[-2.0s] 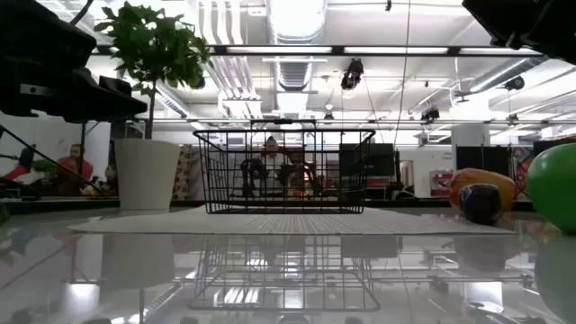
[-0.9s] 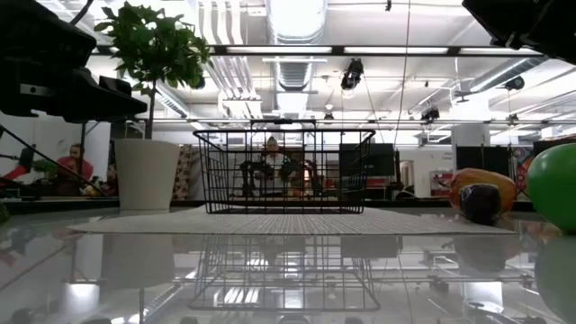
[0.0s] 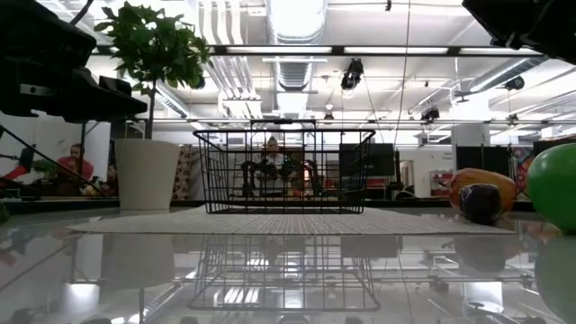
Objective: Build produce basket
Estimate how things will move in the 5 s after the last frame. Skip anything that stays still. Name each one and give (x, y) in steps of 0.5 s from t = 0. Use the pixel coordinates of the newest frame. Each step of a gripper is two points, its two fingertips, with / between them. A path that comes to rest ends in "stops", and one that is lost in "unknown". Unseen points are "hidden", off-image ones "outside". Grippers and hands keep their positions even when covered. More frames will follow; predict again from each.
robot's left gripper: (143, 121)/(141, 121) (143, 121)/(141, 121) (143, 121)/(141, 121) (144, 118)/(143, 118) (145, 118)/(143, 118) outside outside outside outside outside outside
robot's right gripper: (451, 19)/(451, 19) (451, 19)/(451, 19) (451, 19)/(451, 19) (451, 19)/(451, 19) (451, 18)/(451, 18) (451, 17)/(451, 18) (433, 40)/(433, 41) (404, 41)/(404, 41) (437, 87)/(437, 88) (456, 116)/(460, 117) (461, 156)/(467, 151)

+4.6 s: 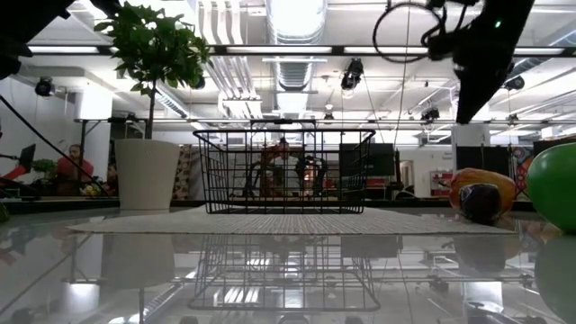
red-yellow apple: (481, 192) (481, 192) (473, 192) (453, 192) (432, 193) (428, 193) (427, 193) (425, 193) (423, 193) (419, 180) (379, 89)
robot's right gripper: (458, 127)/(463, 126) (465, 161)/(469, 156) (476, 184)/(477, 174) (474, 186)/(475, 179) (459, 134)/(466, 134) (446, 126)/(459, 127) (411, 155)/(430, 149) (414, 182)/(428, 176) (414, 197)/(428, 190) (409, 178)/(422, 173) (369, 83)/(382, 88)

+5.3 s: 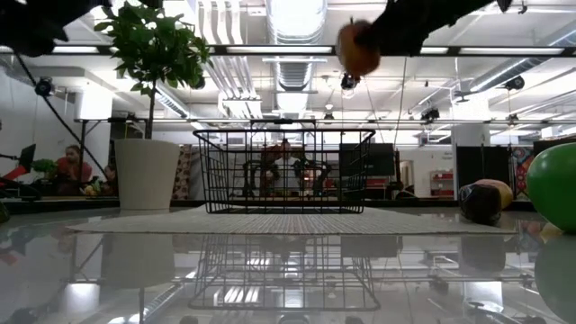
red-yellow apple: (358, 49) (358, 35) (352, 56) (352, 59) (352, 59) (352, 59) (346, 73) (309, 124) (278, 166) (271, 173) (266, 179)
robot's left gripper: outside outside (319, 17)/outside (326, 38)/(337, 16) (339, 45)/(349, 22) (341, 53)/(351, 34) (333, 64)/(345, 51) (283, 120)/(299, 120) (267, 149)/(287, 152) (265, 153)/(285, 157) (259, 159)/(279, 164)
robot's right gripper: (354, 39)/(360, 50) (358, 29)/(358, 41) (352, 51)/(352, 60) (352, 54)/(351, 62) (352, 55)/(352, 63) (352, 54)/(352, 63) (351, 52)/(356, 64) (358, 47)/(366, 59) (359, 53)/(367, 65) stops

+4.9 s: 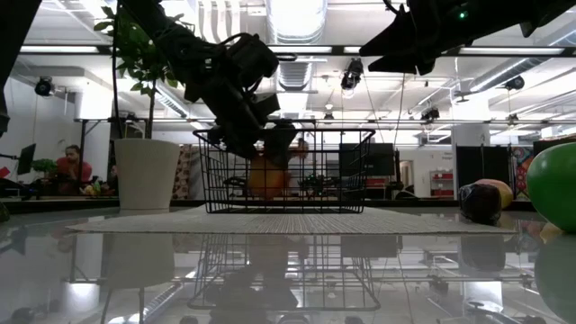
red-yellow apple: (266, 178) (266, 183) (266, 187) stops
dark purple eggplant: (481, 203) (481, 203) (481, 203) (481, 203) (481, 203) (480, 204) (477, 204) (473, 204) (468, 194) (392, 105) (333, 82)
robot's left gripper: (260, 158)/(280, 163) (256, 160)/(280, 165) (259, 137)/(281, 142) (279, 82)/(293, 85) (290, 52)/(297, 52) (291, 49)/(299, 49) (283, 25)/(290, 21) (267, 10)/(273, 3) (256, 9)/outside (256, 6)/outside outside
robot's right gripper: (359, 53)/(367, 68) (359, 52)/(367, 68) (363, 58)/(372, 76) (412, 75)/(407, 101) (473, 132)/(440, 141) (515, 180)/(461, 173) (501, 212)/(446, 199) (492, 221)/(453, 212) (473, 206)/(459, 203) (395, 105)/(384, 108) (297, 69)/(297, 69)

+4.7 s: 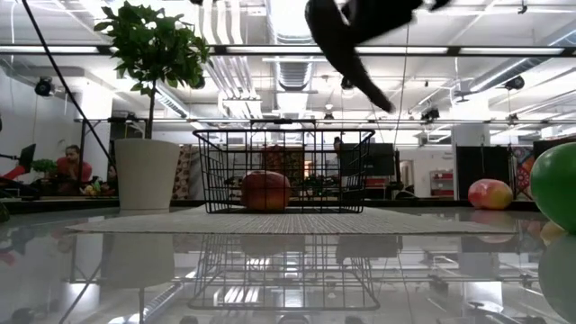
dark purple eggplant: (343, 51) (327, 103) (311, 155) (297, 197) (293, 200) stops
robot's left gripper: outside outside outside outside (244, 4)/outside (251, 24)/(257, 10) (253, 13)/outside outside outside stops
robot's right gripper: (338, 48)/(332, 51) (294, 109)/(295, 107) (295, 160)/(297, 158) (294, 160)/(298, 155) (320, 121)/(323, 120) (360, 71)/(369, 78) (383, 94)/(399, 93) (421, 144)/(446, 135) (455, 169)/(477, 151) (464, 184)/(488, 166) (471, 191)/(497, 174)

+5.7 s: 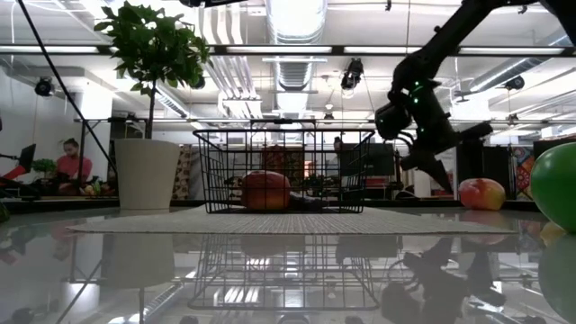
red-yellow mango: (481, 194) (490, 194) (487, 194) (476, 190) (464, 174) (407, 114) (362, 64) (344, 46) (341, 47) stops
robot's left gripper: outside outside outside outside outside outside outside outside (328, 11)/outside (329, 33)/(337, 19) (329, 32)/(336, 22)
robot's right gripper: (452, 191)/(479, 178) (452, 186)/(479, 173) (471, 200)/(495, 183) (479, 209)/(497, 195) (460, 187)/(479, 176) (392, 126)/(408, 125) (347, 59)/(353, 71) (326, 46)/(326, 63) (326, 50)/(326, 68) (327, 52)/(327, 69) (326, 54)/(328, 75)

